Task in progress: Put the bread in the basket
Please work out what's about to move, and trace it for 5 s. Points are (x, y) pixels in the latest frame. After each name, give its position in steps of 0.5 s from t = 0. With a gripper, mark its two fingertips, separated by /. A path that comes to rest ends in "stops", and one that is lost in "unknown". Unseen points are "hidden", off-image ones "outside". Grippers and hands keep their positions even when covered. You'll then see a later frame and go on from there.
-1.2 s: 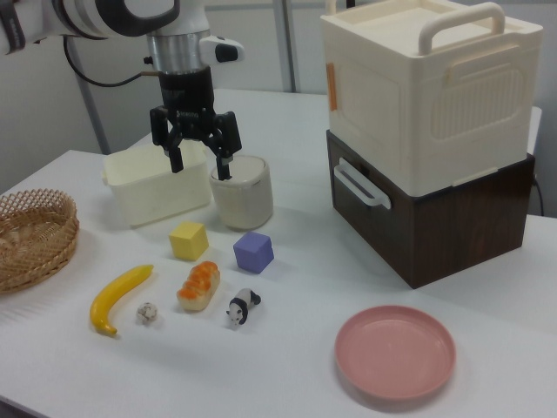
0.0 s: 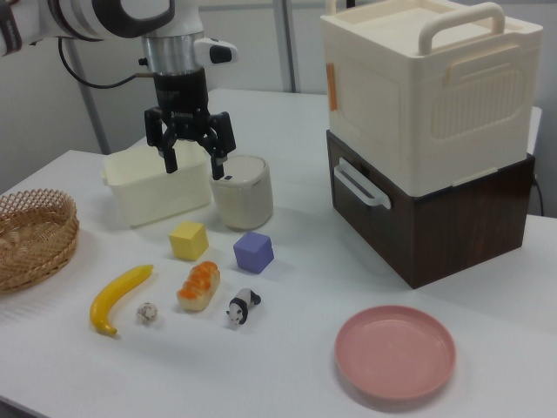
orange-topped bread roll: (198, 286) (198, 286) (198, 286) (198, 286) (198, 286) (198, 286) (198, 286) (198, 287) (171, 262) (127, 225) (80, 232)
gripper: (218, 178)/(174, 172) (212, 179)/(168, 174) (190, 188)/(147, 186) (193, 202)/(152, 202) (196, 235)/(155, 234) (209, 259)/(172, 258) (217, 277)/(182, 277) (212, 283)/(192, 284) (198, 273)/(179, 274) (143, 217)/(125, 219) (63, 205)/(45, 208)

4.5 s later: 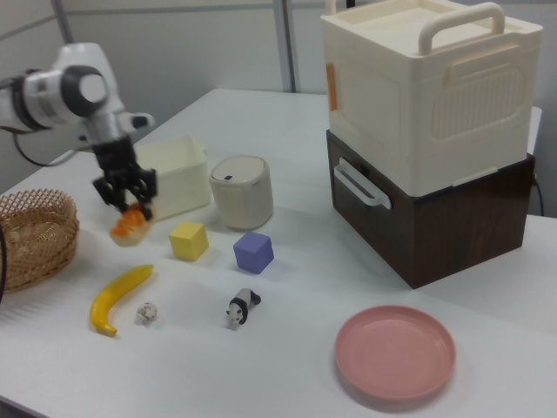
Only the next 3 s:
orange-topped bread roll: (131, 225) (85, 231) (38, 238) (8, 242) stops
gripper: (150, 221)/(131, 223) (68, 205)/(51, 208) (20, 197)/(0, 199) outside (28, 181)/outside (137, 160)/(106, 161) (189, 163)/(154, 160)

